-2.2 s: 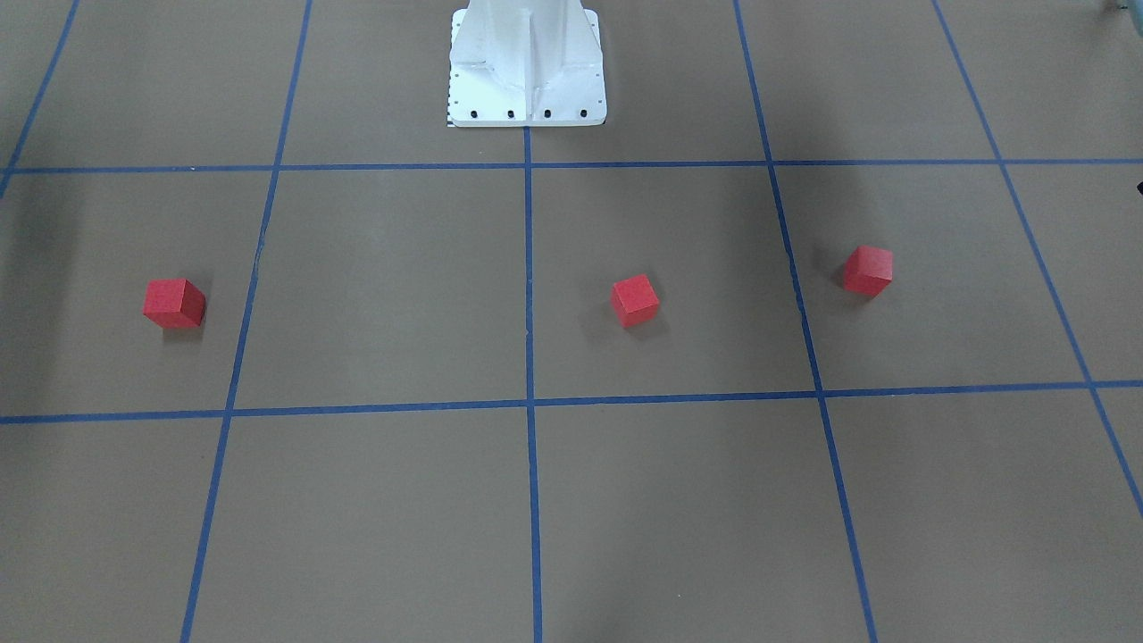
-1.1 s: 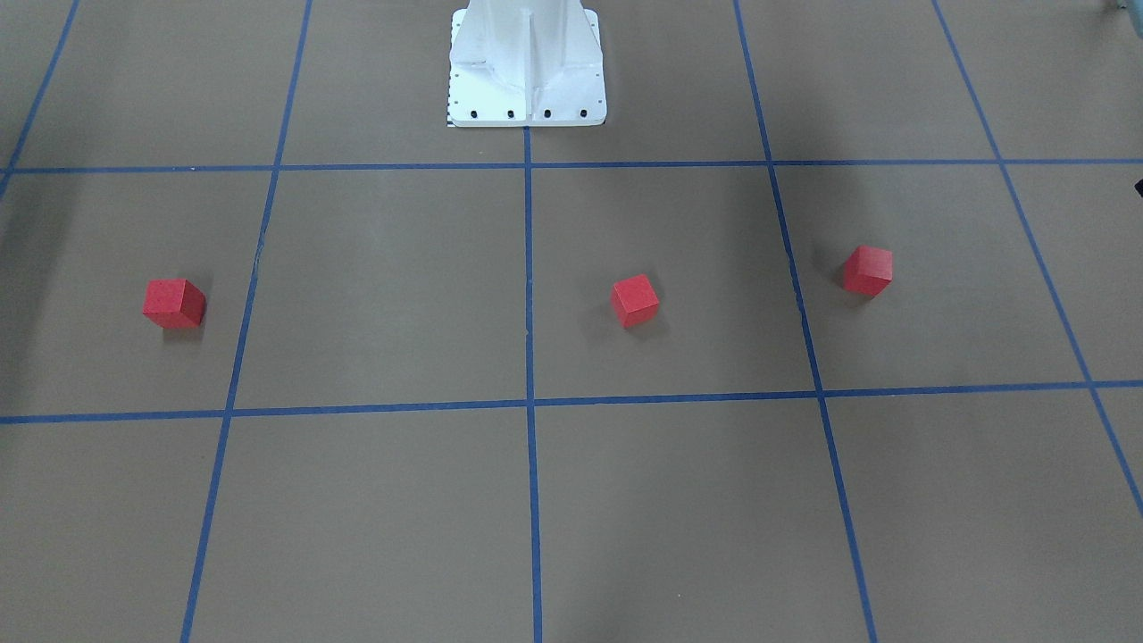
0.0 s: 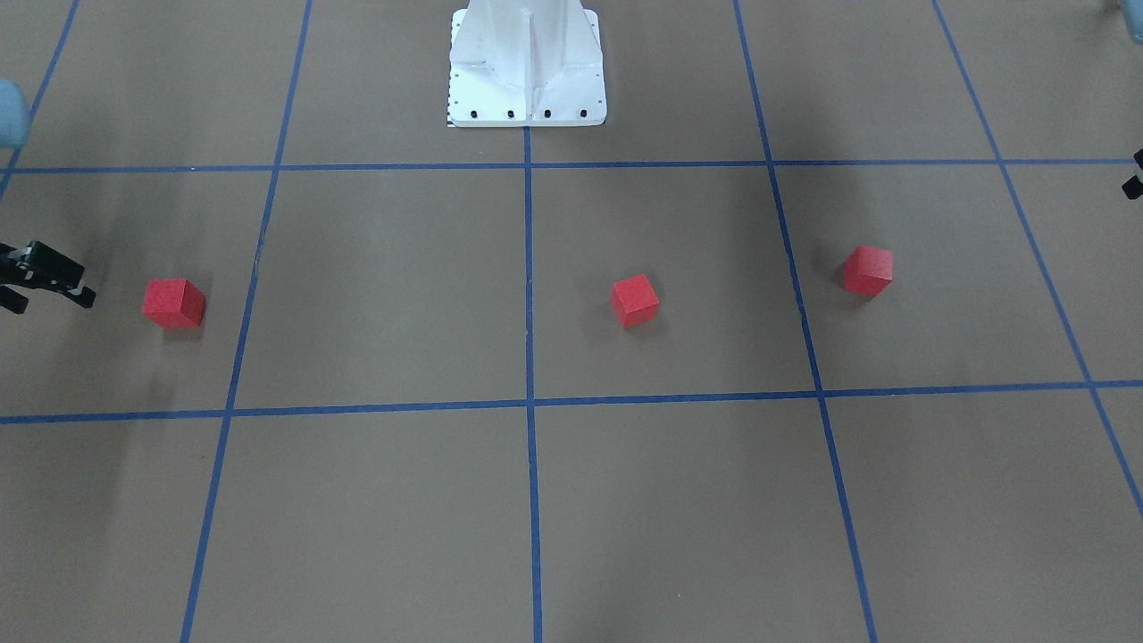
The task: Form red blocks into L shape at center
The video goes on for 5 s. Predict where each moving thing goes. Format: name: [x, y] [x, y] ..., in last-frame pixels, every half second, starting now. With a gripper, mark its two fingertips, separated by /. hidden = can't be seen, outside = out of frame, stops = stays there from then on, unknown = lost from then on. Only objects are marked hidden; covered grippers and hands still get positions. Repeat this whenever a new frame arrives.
red cube: [175, 304] [175, 304] [175, 304] [175, 304] [181, 301] [263, 291] [379, 280] [465, 274] [530, 270] stops
robot's right gripper: [87, 303]/[25, 309] [159, 292]/[100, 295] [182, 289]/[124, 293] [197, 292]/[144, 296] [195, 296]/[159, 299] [258, 291]/[223, 296] [440, 260]/[403, 261] [542, 259]/[506, 257] [553, 266]/[518, 264] stops

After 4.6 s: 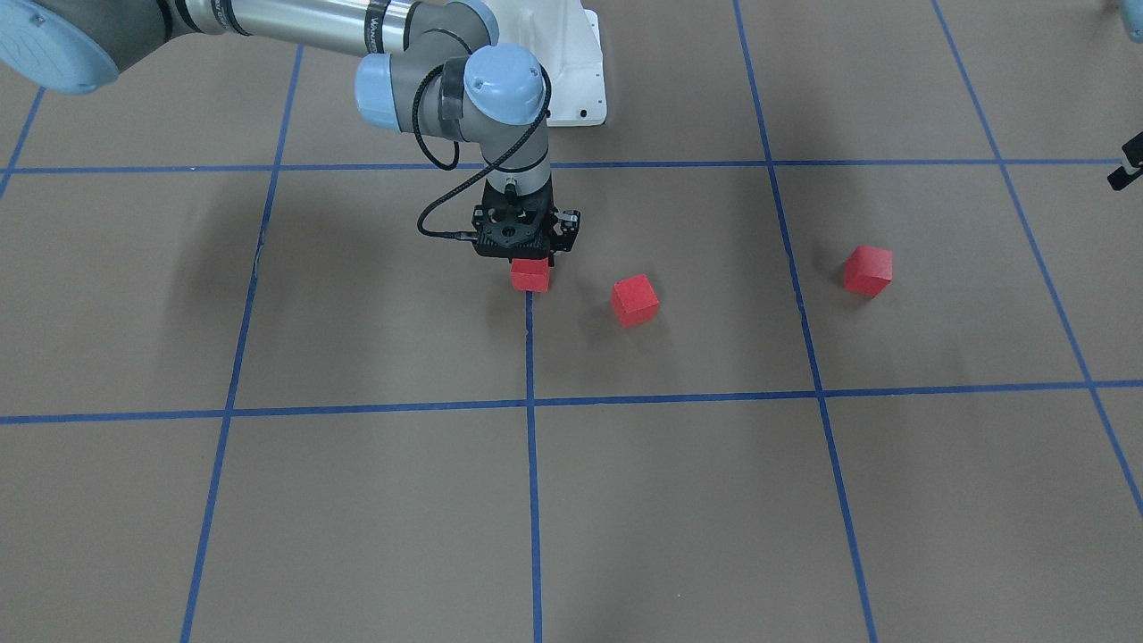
red cube: [634, 300] [634, 300] [634, 300] [634, 300] [634, 300] [634, 300] [633, 301] [632, 302] [624, 308] [609, 316] [566, 326]
robot's left gripper: outside/[1117, 185] outside/[1117, 184] outside/[1113, 182] [1072, 197]/[1022, 183] [871, 231]/[817, 227] [704, 251]/[647, 259] [659, 269]/[603, 284] [656, 286]/[602, 303] [660, 300]/[615, 315] [622, 322]/[588, 329] [572, 343]/[536, 349]
robot's right gripper: [550, 267]/[516, 264] [547, 268]/[513, 265] [559, 259]/[499, 257] [483, 238]/[420, 239] [313, 269]/[245, 271] [181, 279]/[109, 286] [166, 283]/[94, 290] [165, 284]/[93, 291] [164, 288]/[92, 294] stops

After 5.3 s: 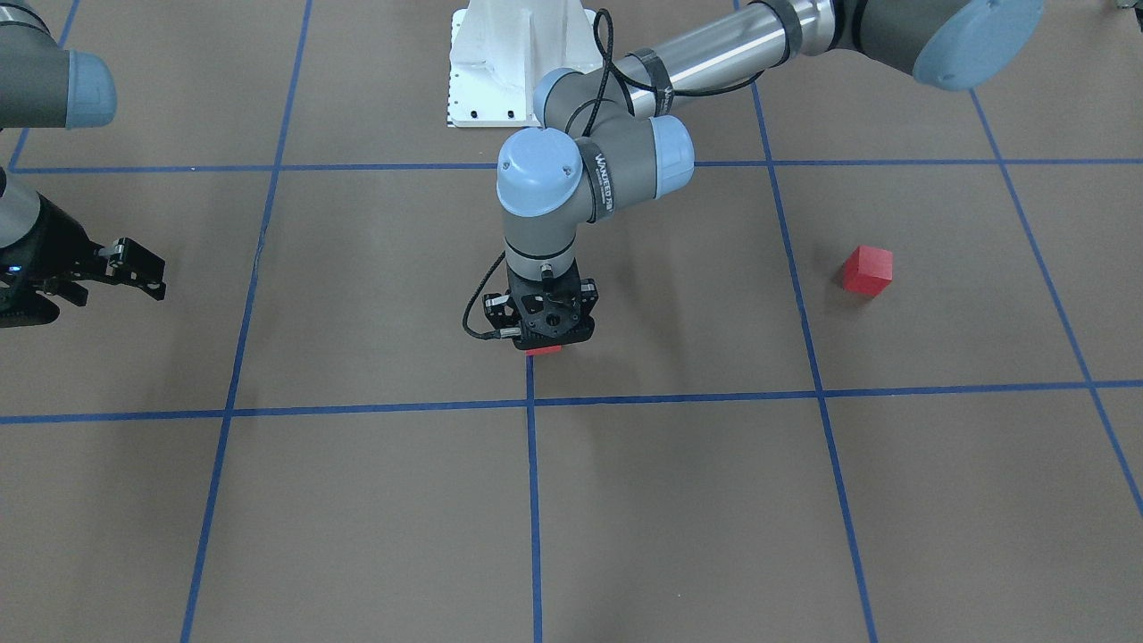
red cube: [543, 332] [535, 321] [533, 316] [531, 312] [532, 308] [534, 304] [537, 299] [539, 294] [541, 288] stops
robot's left gripper: [560, 336]/[525, 341] [552, 326]/[516, 330] [548, 319]/[513, 323] [547, 316]/[511, 319] [551, 312]/[516, 316] [555, 309]/[520, 312] [553, 306]/[518, 308] [561, 300]/[526, 303] [559, 294]/[525, 296] stops

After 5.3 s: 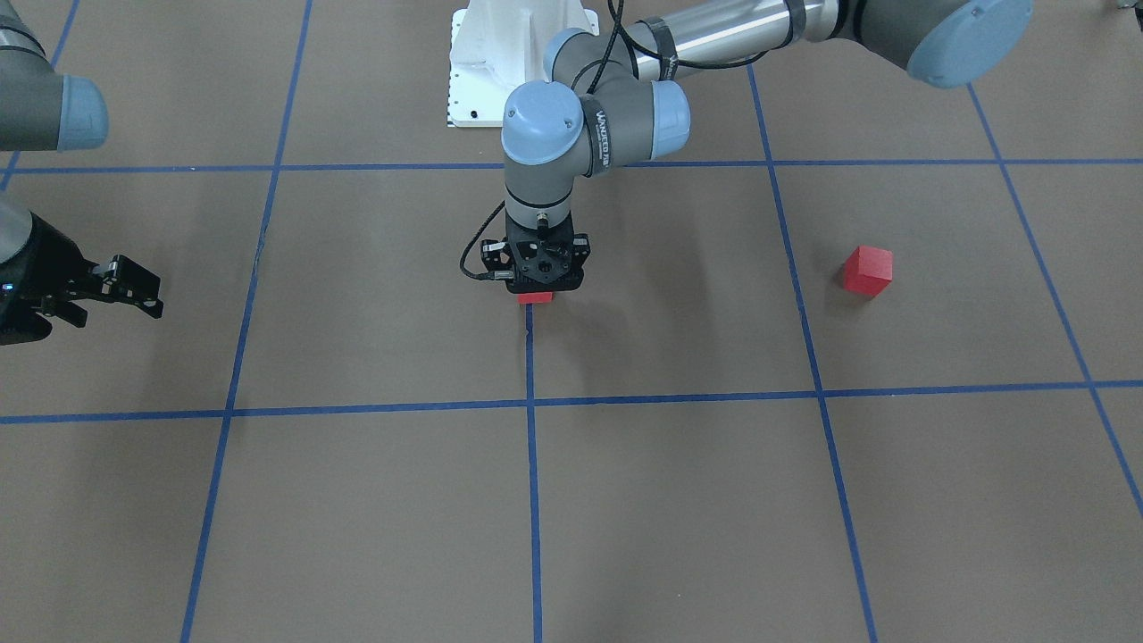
robot's left gripper: [552, 288]/[517, 290] [555, 282]/[507, 285] [563, 264]/[501, 265] [706, 246]/[642, 241] [868, 264]/[805, 248] [916, 281]/[856, 259] [916, 282]/[856, 261] [920, 287]/[859, 267] [913, 297]/[852, 281] [904, 295]/[845, 281] [896, 290]/[839, 278]

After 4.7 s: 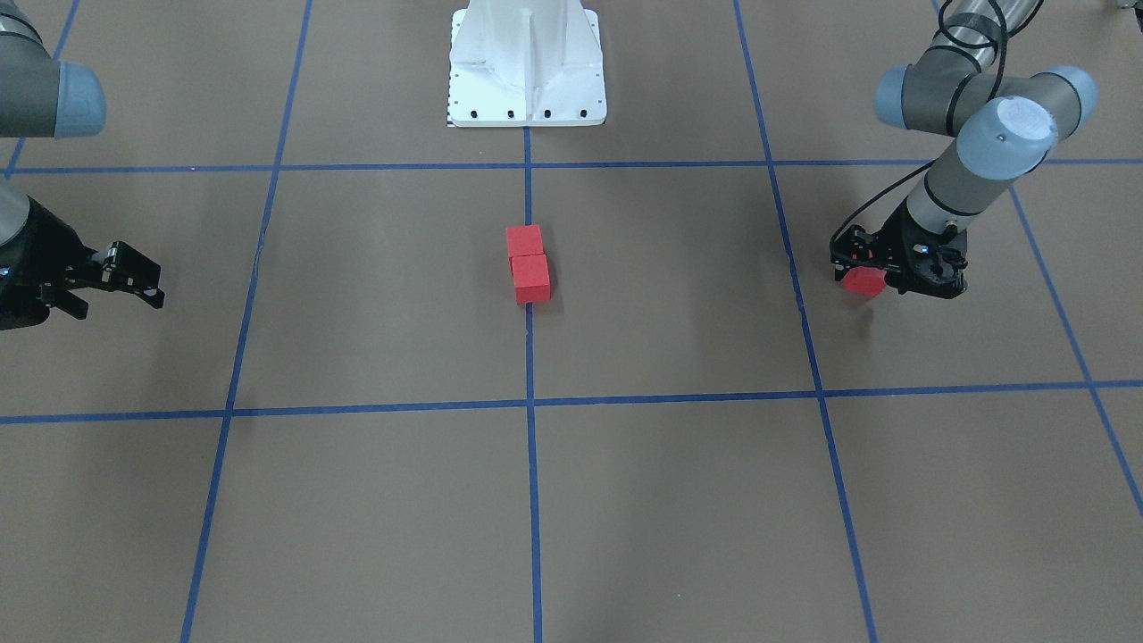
red cube: [864, 275] [844, 267] [823, 258] [784, 252] [681, 252] [624, 256] [605, 263] [591, 263] [583, 266] [577, 268] [571, 270]
robot's left gripper: [900, 292]/[841, 279] [893, 289]/[840, 278] [865, 282]/[832, 275] [808, 260]/[773, 261] [702, 253]/[675, 271] [635, 252]/[623, 281] [617, 255]/[616, 287] [600, 254]/[602, 285] [593, 258]/[595, 288] [586, 258]/[590, 288] [580, 261]/[584, 291]

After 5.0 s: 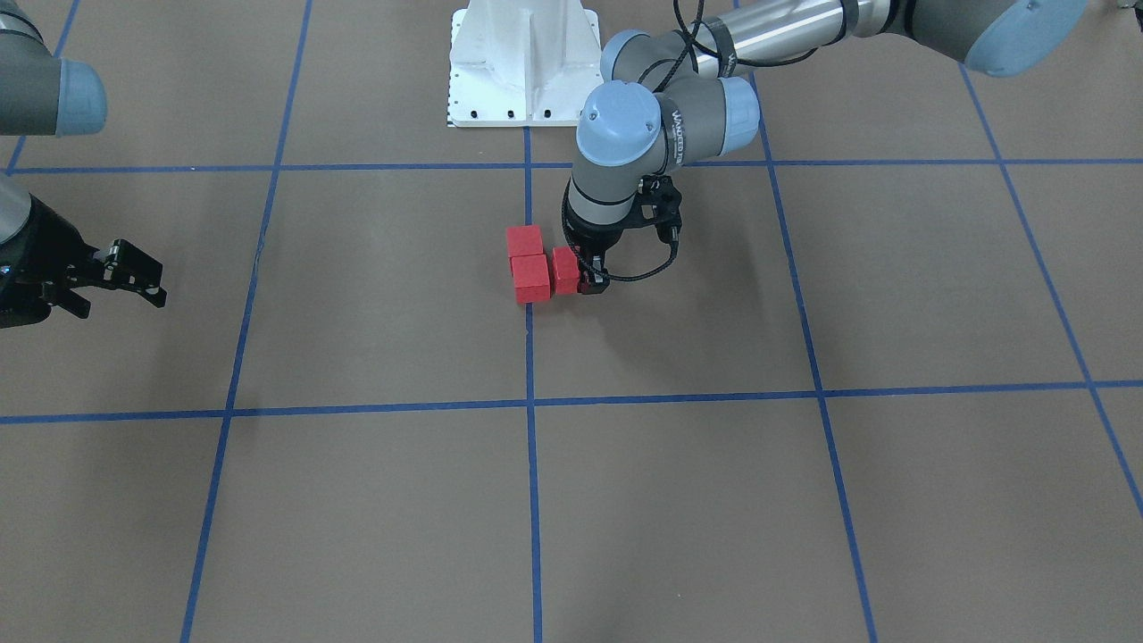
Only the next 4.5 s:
robot's left gripper: [580, 261]/[584, 291] [576, 262]/[580, 292] [575, 263]/[580, 293] [575, 263]/[579, 293] [573, 256]/[579, 296] [569, 246]/[576, 298] [580, 242]/[587, 294] [598, 235]/[607, 286] [592, 222]/[598, 273] [588, 216]/[593, 266]

